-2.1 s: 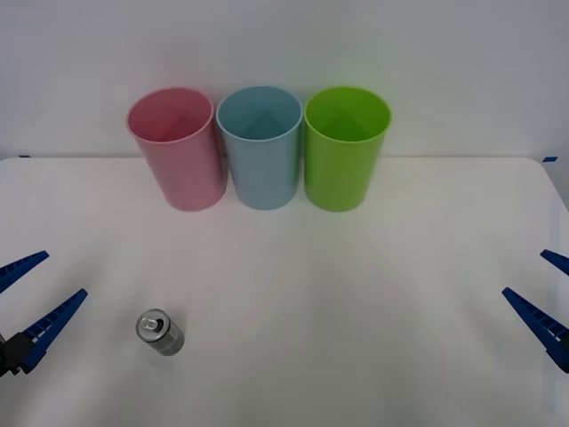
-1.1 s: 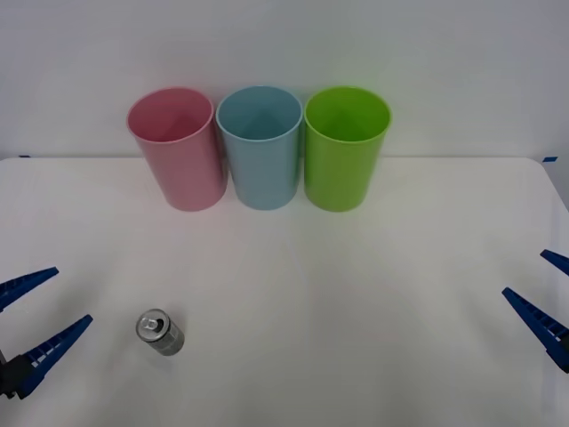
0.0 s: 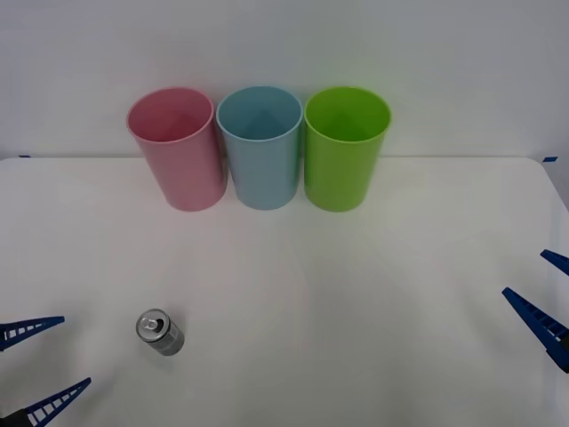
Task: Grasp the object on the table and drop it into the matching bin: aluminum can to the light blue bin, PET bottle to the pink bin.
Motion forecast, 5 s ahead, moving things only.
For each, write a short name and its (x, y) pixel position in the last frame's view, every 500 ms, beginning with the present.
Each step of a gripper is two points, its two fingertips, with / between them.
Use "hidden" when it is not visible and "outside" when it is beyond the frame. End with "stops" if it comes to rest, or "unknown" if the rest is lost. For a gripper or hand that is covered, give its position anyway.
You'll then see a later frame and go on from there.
aluminum can: (160, 333) (160, 333) (160, 333) (160, 333) (160, 333) (160, 333) (159, 331) (158, 329) (148, 327) (116, 323) (79, 305)
robot's left gripper: (87, 379)/(63, 323) (107, 383)/(81, 330) (132, 379)/(102, 331) (157, 368)/(127, 323) (178, 357)/(150, 314) (189, 352)/(161, 309) (189, 344)/(167, 312) (178, 329)/(176, 326) (169, 326)/(167, 323) (137, 321)/(135, 318) (102, 300)/(99, 297)

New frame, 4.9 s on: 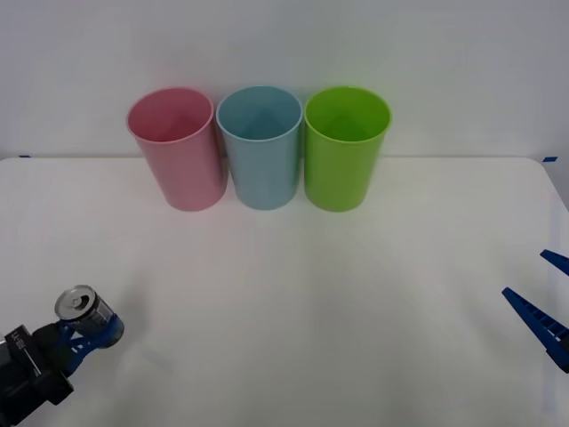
aluminum can: (89, 317) (52, 273) (59, 224) (89, 172) (121, 126) (163, 100) (205, 74) (242, 49) (255, 42) (258, 40) (265, 149)
robot's left gripper: (113, 309)/(111, 307) (65, 267)/(63, 265) (86, 206)/(83, 205) (110, 158)/(107, 157) (149, 114)/(146, 113) (192, 87)/(188, 86) (227, 63)/(223, 62) (257, 46)/(253, 45) (269, 40)/(266, 38) (277, 42)/(261, 36) (294, 48)/(245, 30)

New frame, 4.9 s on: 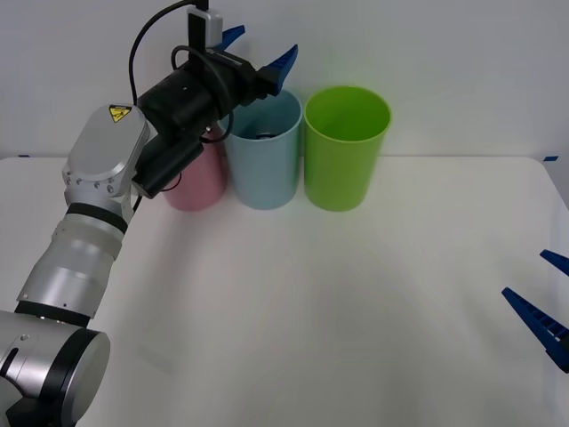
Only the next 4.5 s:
robot's left gripper: (293, 48)/(245, 30) (287, 56)/(239, 40) (253, 77)/(206, 63) (208, 104)/(161, 89) (153, 145)/(105, 127) (90, 197)/(43, 166) (50, 245)/(6, 207) (32, 290)/outside (49, 320)/(15, 278) (58, 324)/(25, 282)

